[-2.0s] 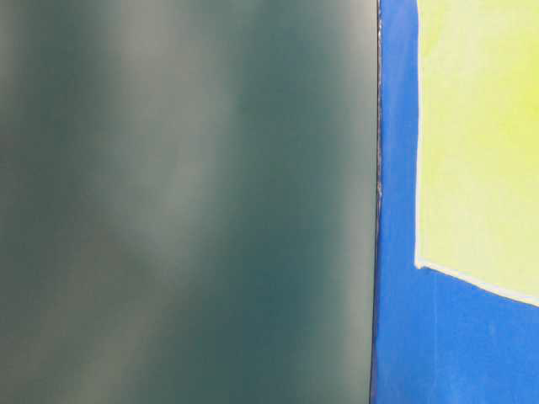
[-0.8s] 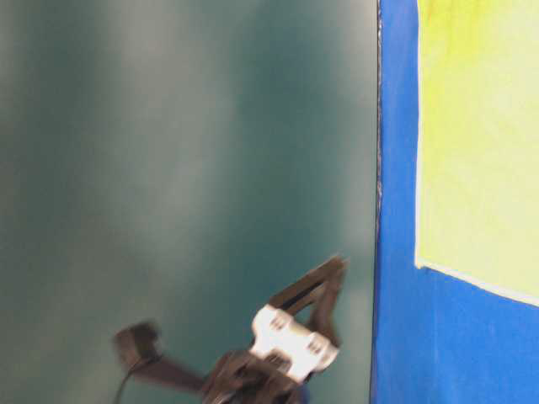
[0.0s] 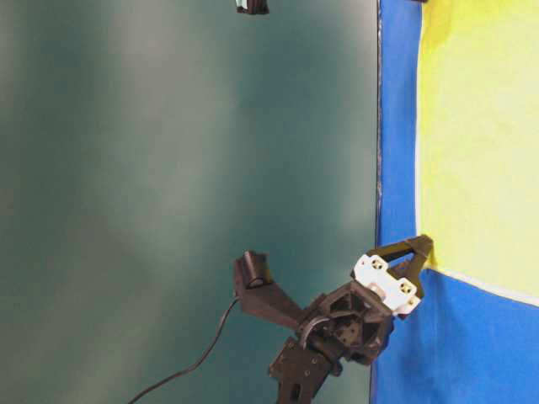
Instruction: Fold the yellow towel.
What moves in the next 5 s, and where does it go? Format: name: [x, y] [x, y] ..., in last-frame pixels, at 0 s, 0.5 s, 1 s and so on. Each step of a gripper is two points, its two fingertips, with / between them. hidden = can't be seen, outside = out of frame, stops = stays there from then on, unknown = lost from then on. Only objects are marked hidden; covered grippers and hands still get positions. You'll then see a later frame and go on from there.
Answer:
yellow towel: [482, 143] [480, 143] [463, 142] [468, 139] [502, 156] [508, 160] [507, 154] [507, 154] [508, 154] [506, 153] [496, 156]
left gripper: [424, 236]/[432, 242] [419, 230]/[426, 236] [377, 239]/[383, 245] [402, 248]/[408, 254] [494, 274]/[502, 283] [525, 286]/[537, 298] [505, 291]/[535, 302] [455, 273]/[483, 279] [492, 262]/[500, 270] [489, 253]/[497, 260] [467, 260]/[474, 268]

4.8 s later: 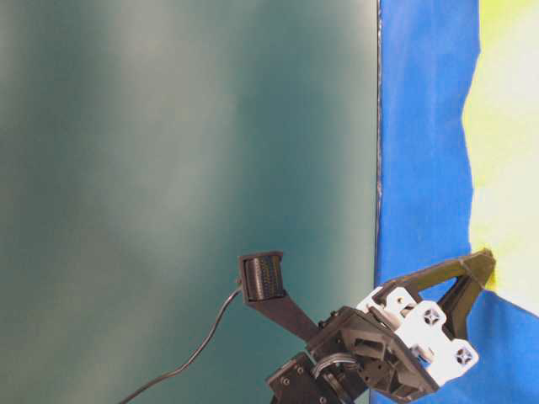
yellow towel: [505, 153] [481, 160] [405, 153] [375, 109] [352, 52] [382, 34] [358, 15] [420, 26] [468, 84] [468, 124] [471, 142]
left gripper: [487, 250]/[494, 258] [436, 275]/[443, 283] [334, 272]/[341, 280] [283, 177]/[294, 185] [245, 52]/[258, 61] [273, 2]/[285, 2] outside [447, 10]/[461, 16] [469, 66]/[484, 74] [453, 144]/[471, 156] [398, 211]/[418, 227]
right gripper: outside outside outside outside [253, 27]/[259, 20] [273, 66]/[280, 60] outside [325, 120]/[332, 114] [331, 151]/[337, 145] [321, 157]/[327, 151] [297, 131]/[303, 125]

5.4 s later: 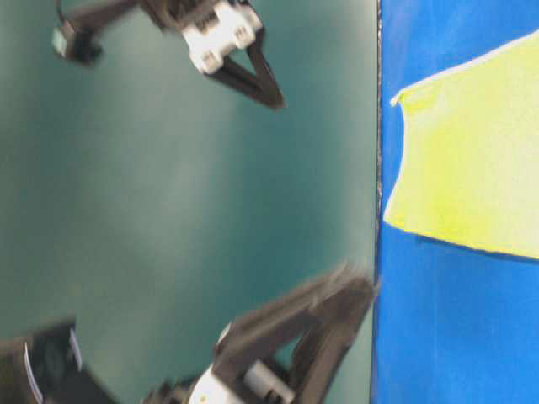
yellow towel: [473, 156] [473, 156] [473, 156] [473, 156] [473, 156] [475, 155] [477, 153] [467, 149] [453, 145] [458, 142] [484, 138]
left gripper: [352, 268]/[375, 285] [327, 310]/[348, 324] [303, 352]/[321, 362] [308, 271]/[318, 277] [358, 213]/[366, 219] [407, 206]/[414, 212] [411, 210]/[417, 216] [393, 205]/[399, 210] [368, 201]/[375, 207] [387, 208]/[397, 214] [475, 214]/[488, 223]
right gripper: [277, 109]/[284, 104] outside outside outside [362, 89]/[368, 84] [403, 117]/[410, 111] [415, 119]/[420, 113] [393, 110]/[398, 104] [367, 101]/[372, 95] [384, 84]/[391, 77] [453, 67]/[462, 58]

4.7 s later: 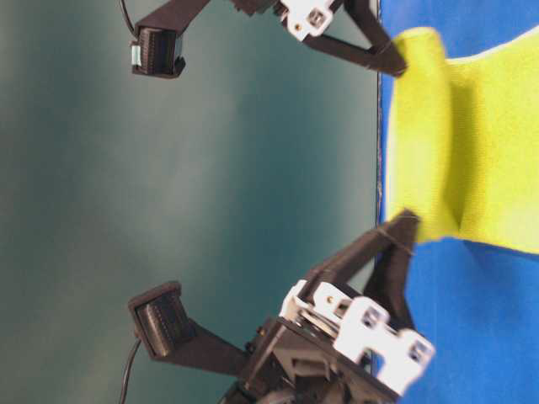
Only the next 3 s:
yellow towel: [465, 140] [495, 136] stops
left gripper: [407, 211]/[418, 218] [512, 215]/[525, 226] [528, 233]/[537, 248] [497, 278]/[510, 309] [336, 339]/[360, 375] outside outside
right gripper: [398, 76]/[406, 67] [483, 63]/[491, 53] [502, 57]/[511, 47] [515, 35]/[526, 22] outside outside outside

